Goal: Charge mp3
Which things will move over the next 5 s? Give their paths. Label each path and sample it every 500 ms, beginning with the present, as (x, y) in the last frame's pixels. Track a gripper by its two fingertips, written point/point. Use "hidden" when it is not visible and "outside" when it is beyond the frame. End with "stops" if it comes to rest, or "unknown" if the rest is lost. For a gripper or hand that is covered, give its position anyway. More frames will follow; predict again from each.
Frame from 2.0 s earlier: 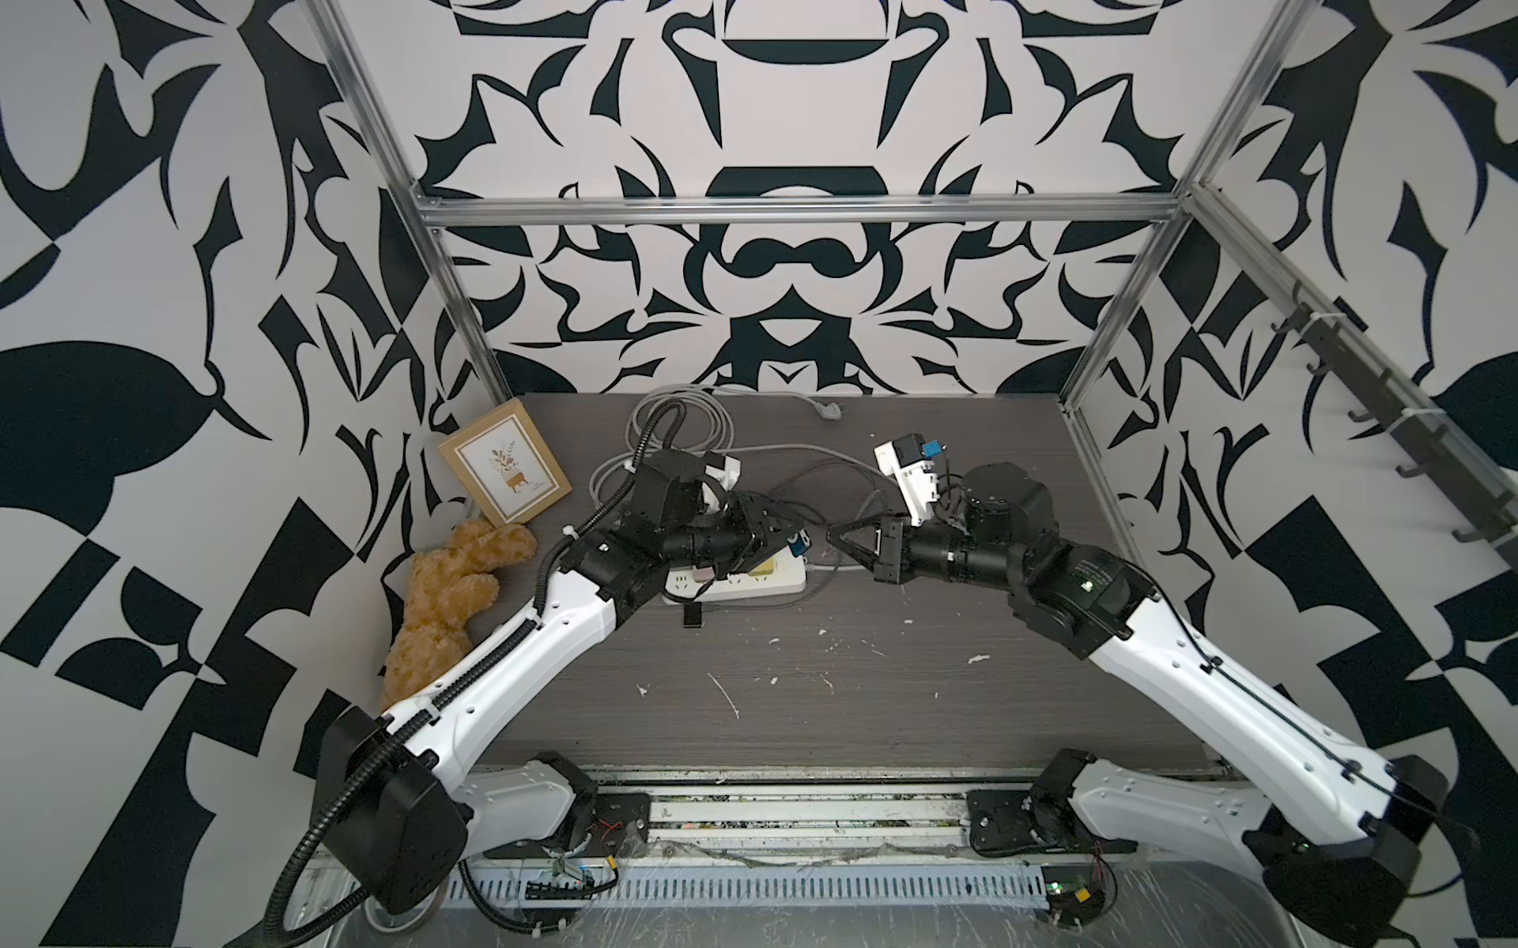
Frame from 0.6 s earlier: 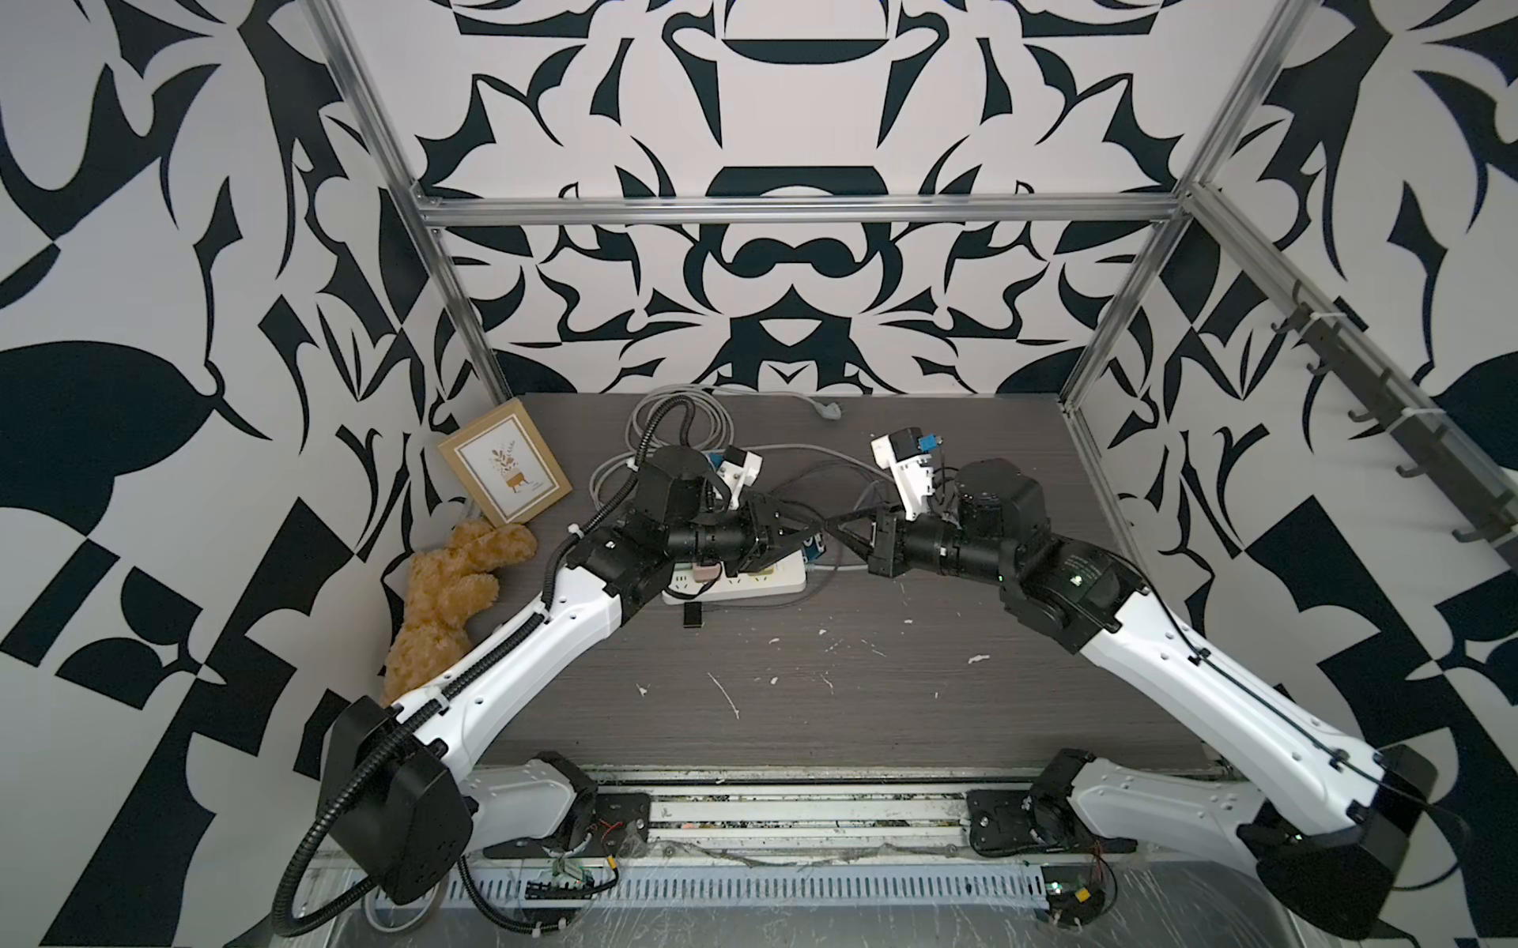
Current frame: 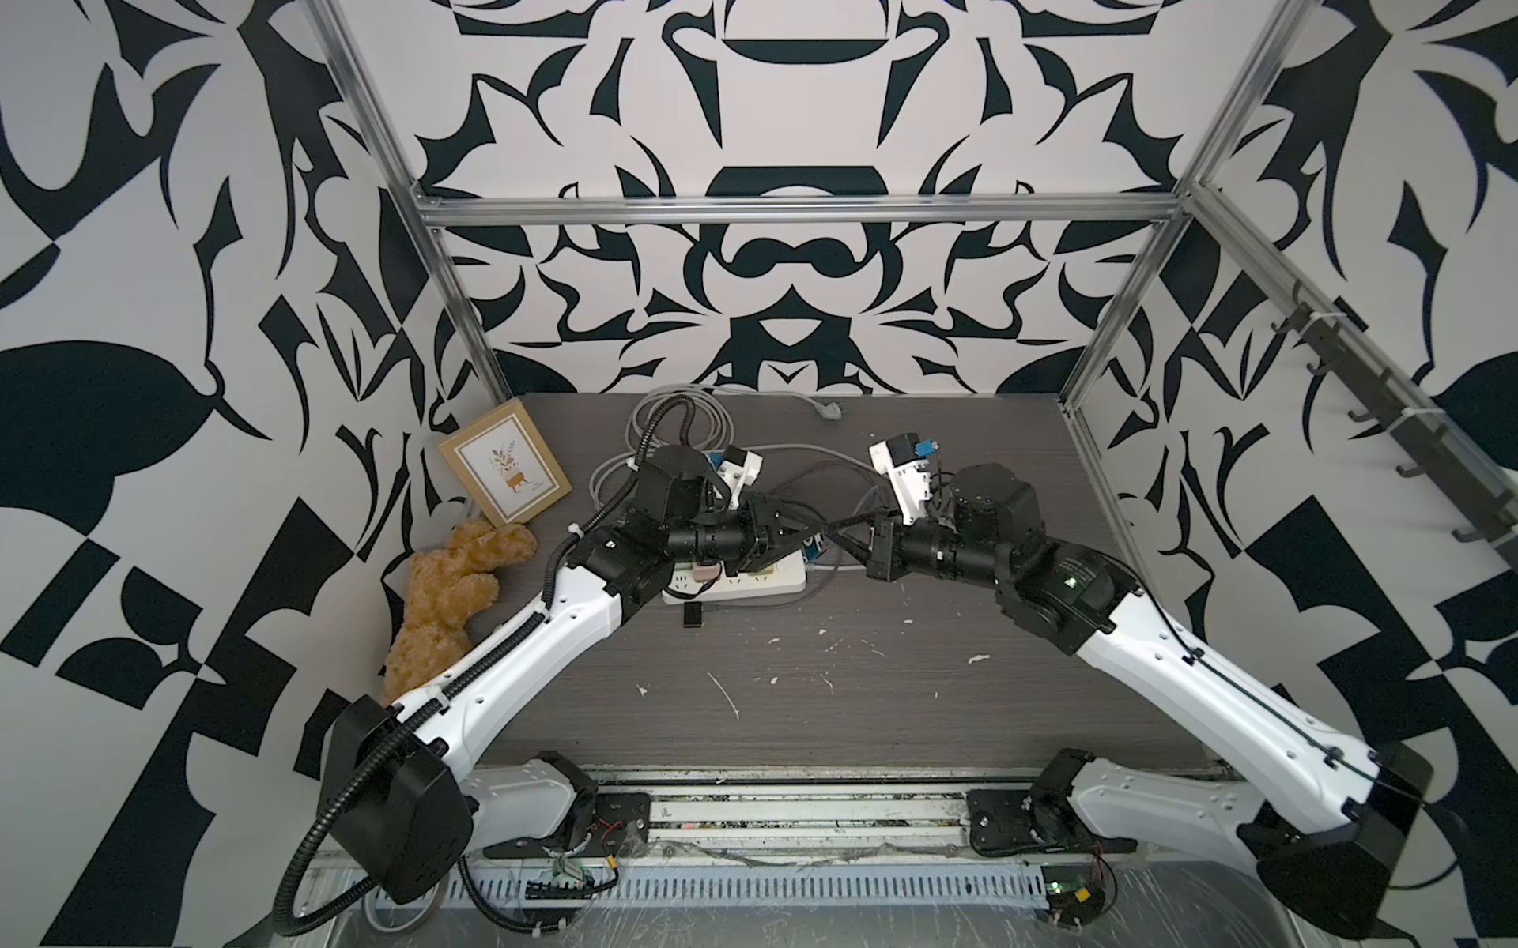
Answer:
blue mp3 player: (813, 547) (813, 549) (813, 550) (813, 550) (814, 550) (818, 550) (819, 546) (818, 537) (828, 531) stops
robot's left gripper: (809, 539)/(819, 529) (811, 541)/(821, 531) (810, 543)/(820, 534) (810, 543)/(820, 533) (812, 540)/(822, 529) (817, 540)/(828, 529) (816, 538)/(827, 527) (815, 530)/(826, 520) (826, 523)/(834, 513) stops

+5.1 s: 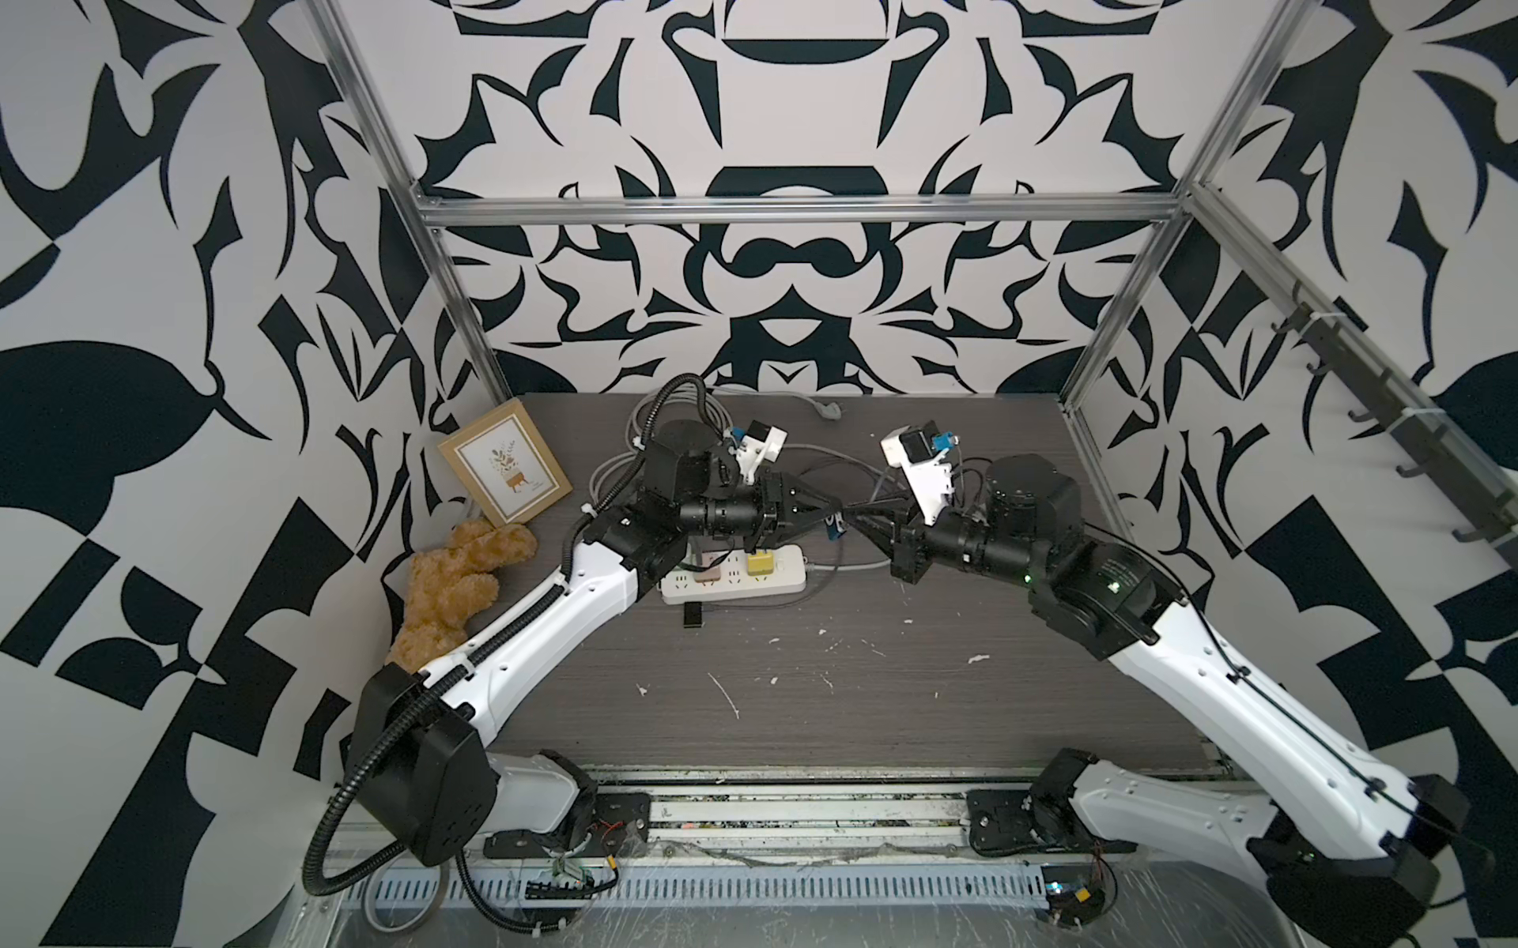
blue mp3 player: (837, 526) (831, 526) (835, 527) (835, 529) (834, 529) (832, 529) (823, 524) (813, 519) (816, 506) (818, 494) (821, 481)
robot's left gripper: (831, 515)/(838, 506) (826, 518)/(833, 509) (829, 518)/(836, 508) (829, 519)/(836, 509) (828, 519)/(835, 509) (826, 517)/(833, 508) (815, 513)/(824, 503) (810, 509)/(821, 501) (810, 500)/(823, 492) (807, 498)/(820, 491) (812, 469)/(824, 462)

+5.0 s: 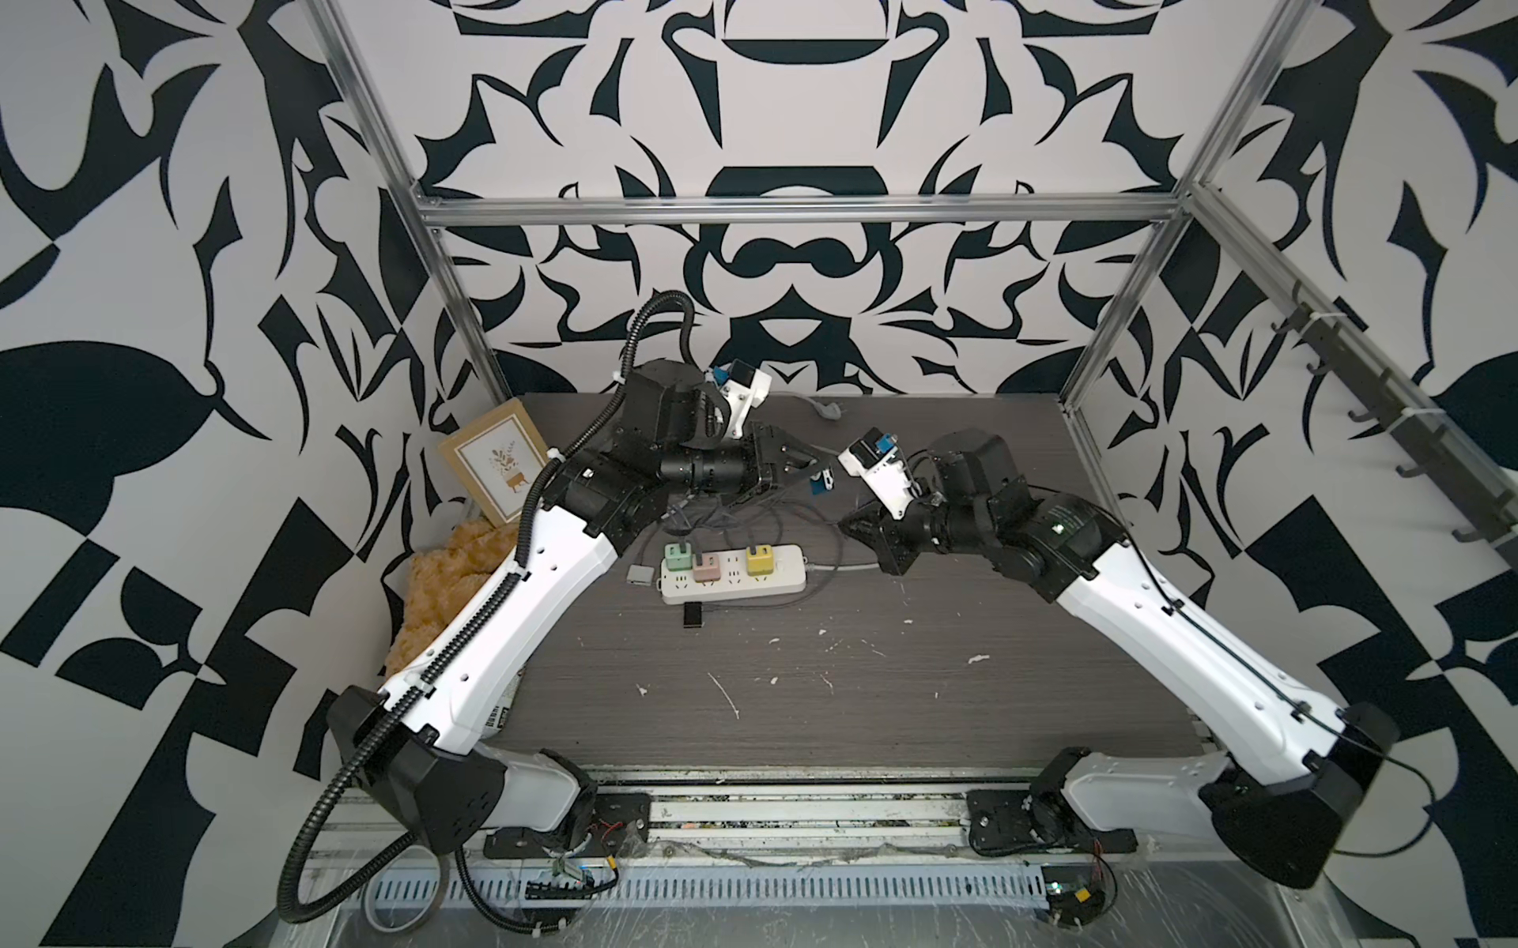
robot's right gripper: (842, 522)/(843, 521) (859, 481)/(860, 479) (846, 458)/(848, 457) (837, 460)/(838, 459) (826, 464)/(827, 463) (822, 460)/(824, 460) (814, 464)/(815, 464) (813, 468)/(814, 468) stops

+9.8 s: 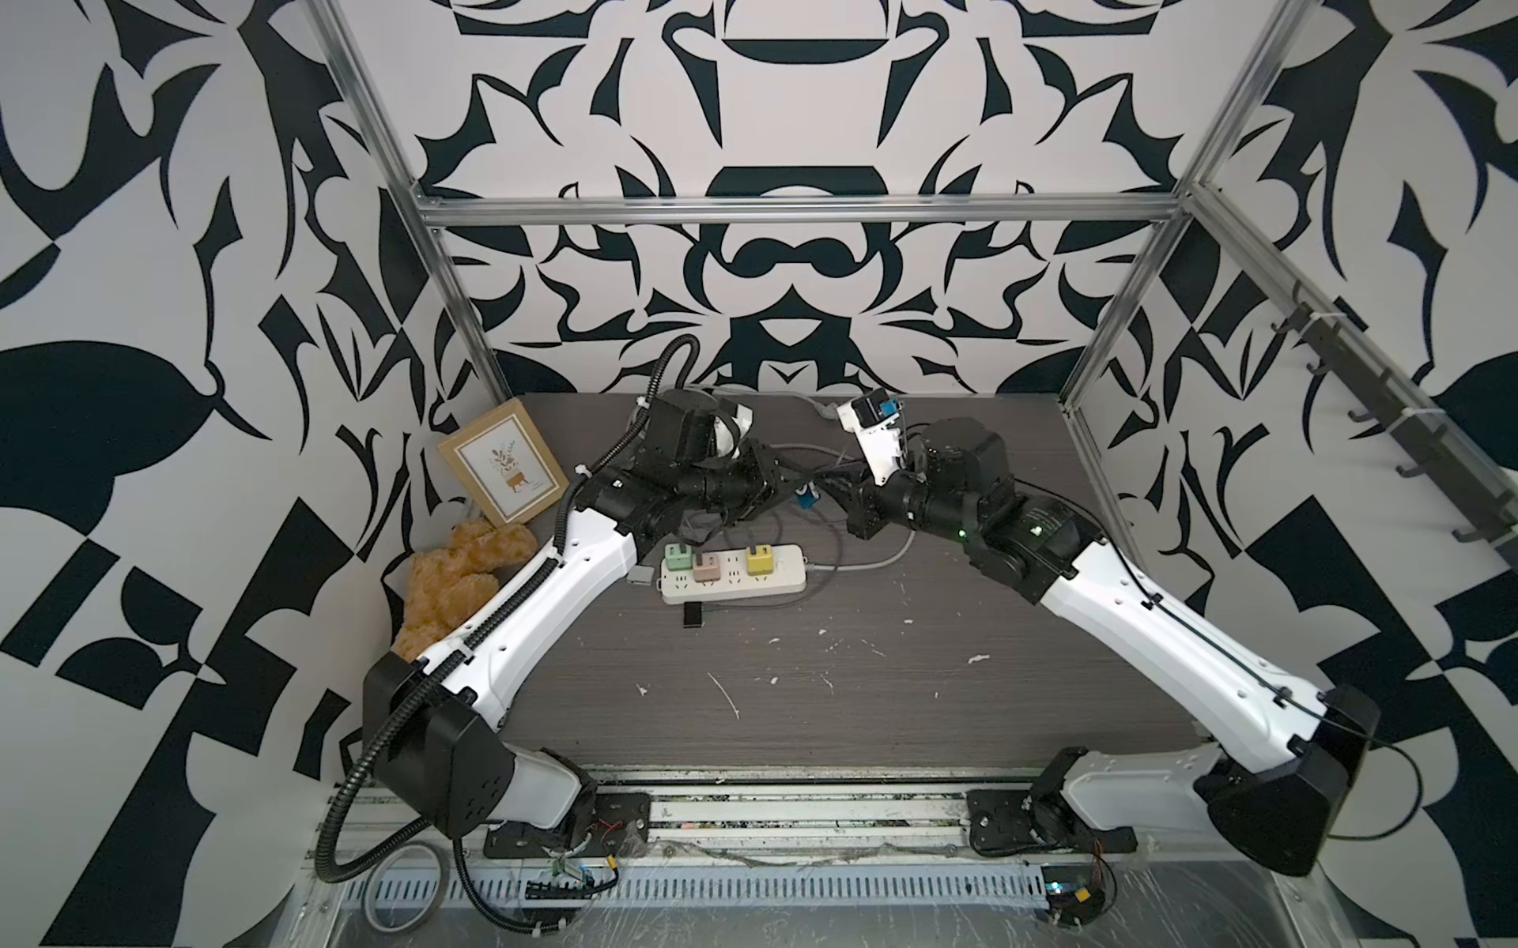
blue mp3 player: (806, 495) (804, 491) (806, 495) (809, 500) (811, 495) (811, 491) (811, 489) (802, 507) (803, 539) (790, 595) (766, 666)
robot's left gripper: (803, 487)/(814, 476) (800, 484)/(811, 473) (802, 487)/(814, 476) (805, 492)/(816, 479) (806, 488)/(816, 476) (808, 483)/(817, 472) (808, 478)/(818, 466) (800, 493)/(811, 483) (804, 513)/(815, 503) (776, 595)/(789, 583) (750, 660)/(781, 643)
robot's right gripper: (811, 485)/(813, 484) (810, 482)/(812, 481) (812, 483)/(814, 483) (814, 488)/(816, 487) (816, 484)/(817, 483) (818, 481)/(820, 481) (819, 478)/(821, 477) (807, 495)/(809, 494) (822, 514)/(840, 513) (868, 641)/(896, 660) (874, 579)/(910, 596)

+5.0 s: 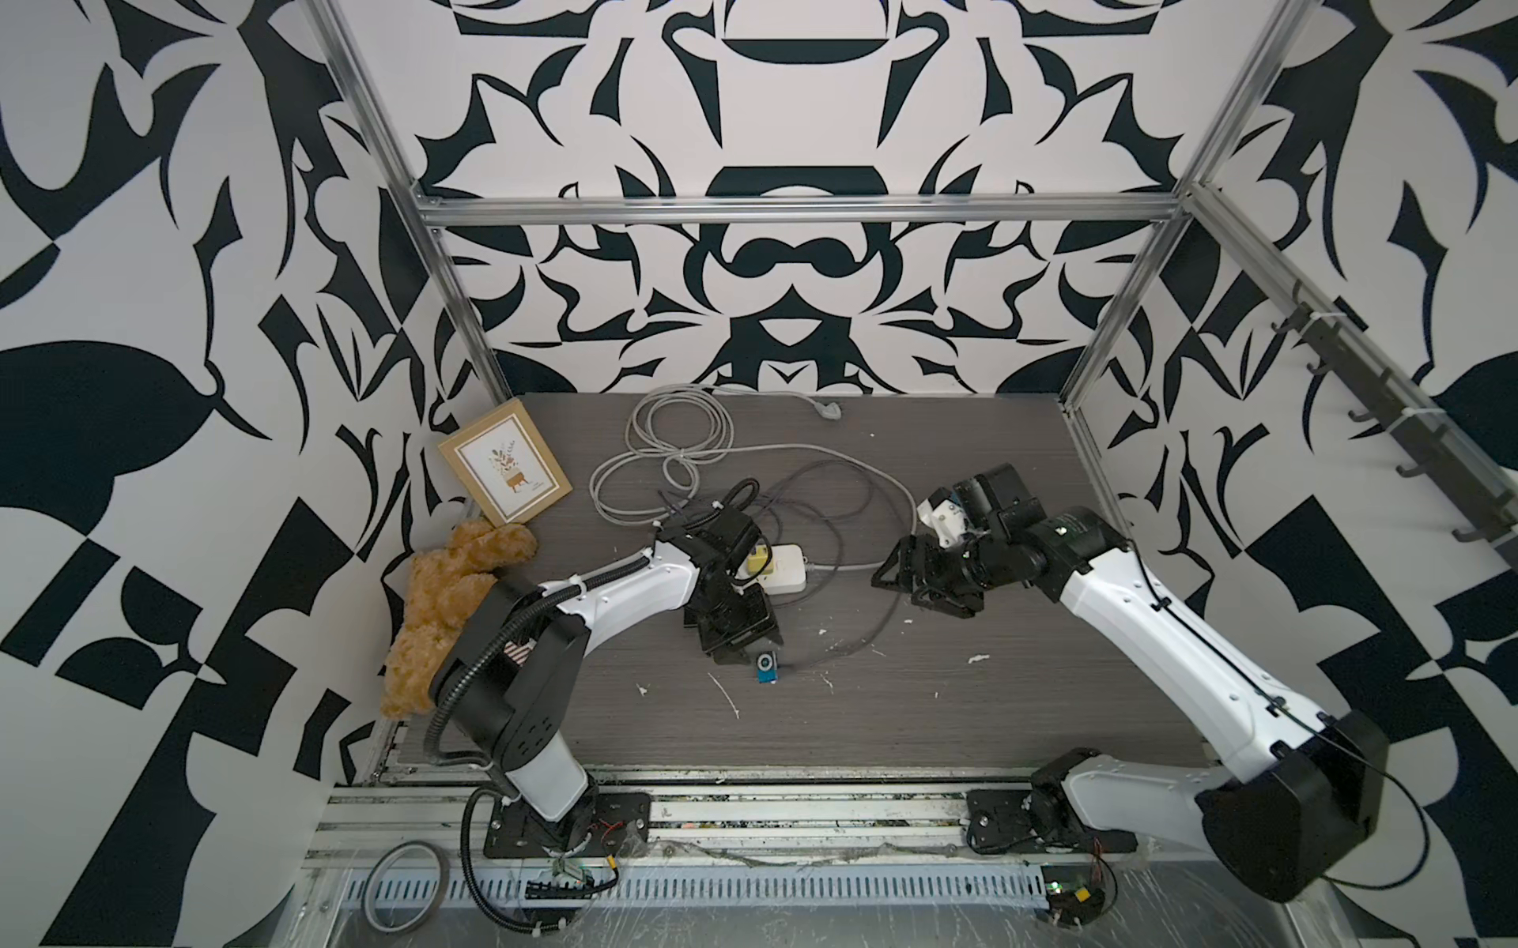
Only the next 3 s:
robot's left gripper: (750, 660)/(781, 643) (626, 539)/(680, 513) (545, 578)/(599, 558) (586, 524)/(640, 522) (580, 538)/(636, 537) (578, 538)/(635, 536) (594, 534)/(648, 540)
robot's right gripper: (874, 579)/(910, 596) (944, 554)/(999, 564) (959, 547)/(1017, 548) (961, 546)/(1017, 548) (961, 543)/(1018, 546) (957, 545)/(1014, 547) (947, 559)/(1002, 554)

